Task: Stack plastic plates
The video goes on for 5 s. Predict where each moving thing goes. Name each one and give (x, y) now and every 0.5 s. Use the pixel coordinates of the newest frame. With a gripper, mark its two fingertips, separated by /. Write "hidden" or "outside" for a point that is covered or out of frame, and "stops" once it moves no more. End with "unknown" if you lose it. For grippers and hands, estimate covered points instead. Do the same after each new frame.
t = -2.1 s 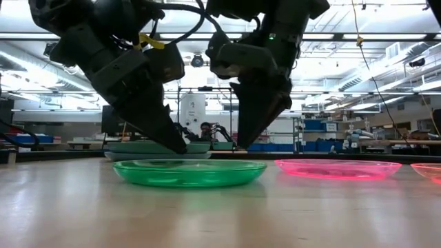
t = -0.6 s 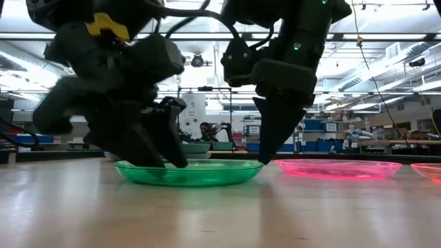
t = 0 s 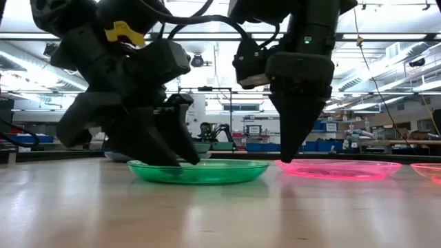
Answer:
translucent green plastic plate: (198, 171) (198, 171) (198, 169) (199, 167) (199, 170) (197, 171) (198, 171) (200, 171) (195, 170) (178, 170) (177, 170)
translucent blue plastic plate: (198, 172) (198, 172) (197, 170) (198, 169) (198, 171) (197, 172) (198, 172) (199, 173) (192, 173) (178, 172) (177, 172)
robot's left gripper: (197, 163)/(180, 175) (194, 157)/(176, 165) (217, 165)/(202, 175) (224, 158)/(212, 168) (223, 159)/(211, 169) (223, 159)/(210, 169) (176, 155)/(154, 157) (185, 168)/(167, 172) (222, 167)/(208, 173) (240, 156)/(230, 162) (188, 165)/(170, 169)
robot's right gripper: (286, 162)/(287, 161) (279, 179)/(279, 178) (265, 176)/(266, 175) (268, 163)/(269, 164) (277, 165)/(276, 165) (271, 163)/(271, 163) (276, 163)/(277, 164) (267, 169)/(267, 170) (264, 167)/(264, 169) (261, 165)/(262, 167) (258, 174)/(259, 174)

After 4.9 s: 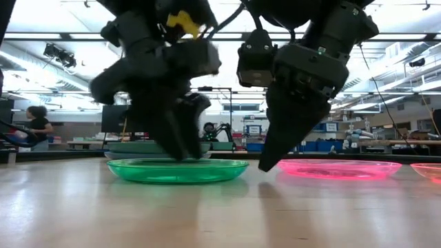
translucent green plastic plate: (178, 170) (175, 170) (190, 158) (207, 141) (208, 134) (203, 131) (207, 121) (206, 116) (200, 119) (201, 114) (202, 103)
translucent blue plastic plate: (178, 172) (174, 172) (173, 172) (174, 172) (177, 172) (175, 172) (194, 169) (204, 167) stops
robot's left gripper: (200, 159)/(183, 162) (181, 170)/(163, 174) (204, 167)/(188, 170) (235, 146)/(225, 147) (238, 141)/(227, 141) (233, 141)/(225, 140) (232, 116)/(225, 114) (215, 115)/(210, 113) (197, 123)/(190, 122) (212, 105)/(207, 104) (209, 88)/(206, 87)
robot's right gripper: (262, 169)/(262, 170) (242, 178)/(244, 178) (241, 177)/(242, 177) (253, 175)/(253, 176) (244, 145)/(245, 147) (237, 134)/(239, 137) (226, 114)/(229, 118) (210, 102)/(212, 105) (211, 108)/(213, 111) (208, 103)/(210, 106) (204, 86)/(206, 88)

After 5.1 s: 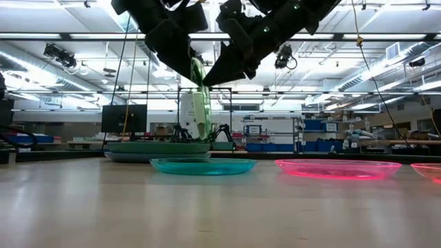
translucent green plastic plate: (201, 99) (197, 86) (181, 96) (124, 134) (78, 164) (78, 164) (78, 164) (74, 161) (105, 118) hidden hidden
robot's left gripper: (206, 84)/(204, 82) (199, 73)/(198, 70) (184, 78)/(184, 76) (157, 115)/(156, 114) (117, 122)/(105, 116) (91, 136)/(74, 142) (73, 165)/(58, 176) (51, 165)/(50, 165) (85, 112)/(85, 112) (145, 108)/(145, 108) (162, 123)/(162, 123)
robot's right gripper: (202, 83)/(204, 84) (194, 66)/(196, 68) (187, 66)/(189, 68) (193, 98)/(195, 99) (203, 109)/(204, 111) (204, 108)/(206, 109) (200, 103)/(202, 104) (203, 104)/(205, 104) (206, 104)/(208, 104) (219, 109)/(221, 110) (252, 120)/(253, 118)

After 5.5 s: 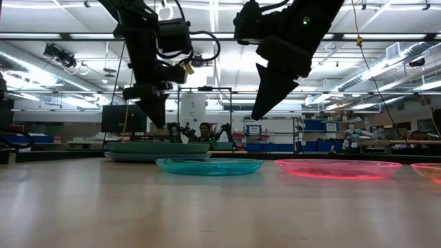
translucent blue plastic plate: (209, 167) (209, 167) (209, 167) (207, 163) (194, 145) (180, 128) (168, 129) hidden hidden hidden hidden
robot's left gripper: (163, 125)/(161, 127) (167, 123)/(155, 126) (171, 150)/(152, 158) (164, 168)/(152, 173) (151, 143)/(150, 143) (154, 106)/(154, 106) (151, 123)/(151, 123) (156, 132)/(152, 134) (175, 113)/(167, 117) (205, 108)/(191, 114) (231, 115)/(217, 126)
robot's right gripper: (255, 119)/(256, 118) (253, 127)/(254, 126) (267, 123)/(268, 122) (265, 114)/(266, 113) (262, 103)/(264, 102) (260, 94)/(262, 94) (258, 93)/(261, 93) (254, 89)/(256, 90) (274, 99)/(276, 100) (305, 95)/(305, 95) (344, 120)/(344, 120)

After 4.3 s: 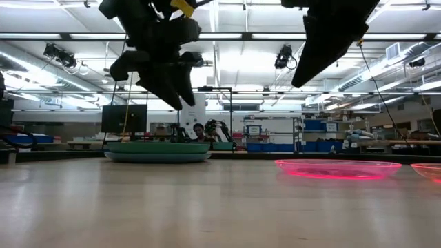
translucent pink plastic plate: (338, 169) (338, 169) (338, 169) (338, 169) (331, 168) (278, 160) (215, 130) (179, 131) (166, 143) hidden hidden
robot's left gripper: (192, 105)/(180, 110) (224, 118)/(208, 128) (250, 127)/(234, 141) (286, 130)/(274, 145) (302, 165)/(293, 176) (249, 157)/(248, 157) (197, 121)/(197, 121) (168, 128)/(168, 128) (171, 132)/(169, 136) (177, 121)/(174, 128) (190, 119)/(186, 124)
robot's right gripper: (294, 87)/(296, 88) (325, 111)/(326, 111) (348, 113)/(348, 113) (342, 107)/(343, 109) (336, 103)/(337, 106) (334, 102)/(335, 105) (330, 99)/(331, 102) (321, 94)/(322, 97) (317, 91)/(318, 95) (319, 90)/(320, 95) (367, 108)/(367, 113)

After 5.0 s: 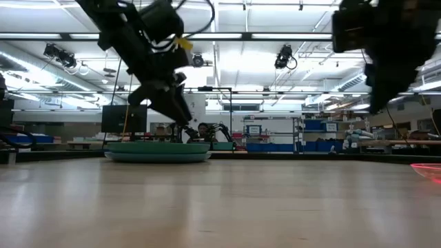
translucent orange plastic plate: (431, 172) (431, 172) (431, 172) (433, 173) (416, 174) (342, 160) (254, 143) (166, 125) (166, 134) (165, 143) (165, 143)
robot's left gripper: (190, 119)/(186, 124) (202, 104)/(196, 107) (177, 124)/(167, 128) (160, 132)/(149, 135) (151, 133)/(139, 137) (131, 101)/(119, 99) (99, 104)/(82, 101) (90, 102)/(72, 98) (89, 103)/(71, 99) (89, 103)/(71, 99) (98, 105)/(85, 106)
robot's right gripper: (367, 108)/(367, 113) (429, 130)/(425, 134) (430, 150)/(422, 156) (440, 166)/(432, 172) (423, 170)/(422, 170) (294, 115)/(294, 116) (225, 117)/(225, 117) (192, 123)/(192, 123) (190, 132)/(191, 133) (187, 128)/(193, 134) (196, 122)/(201, 127)

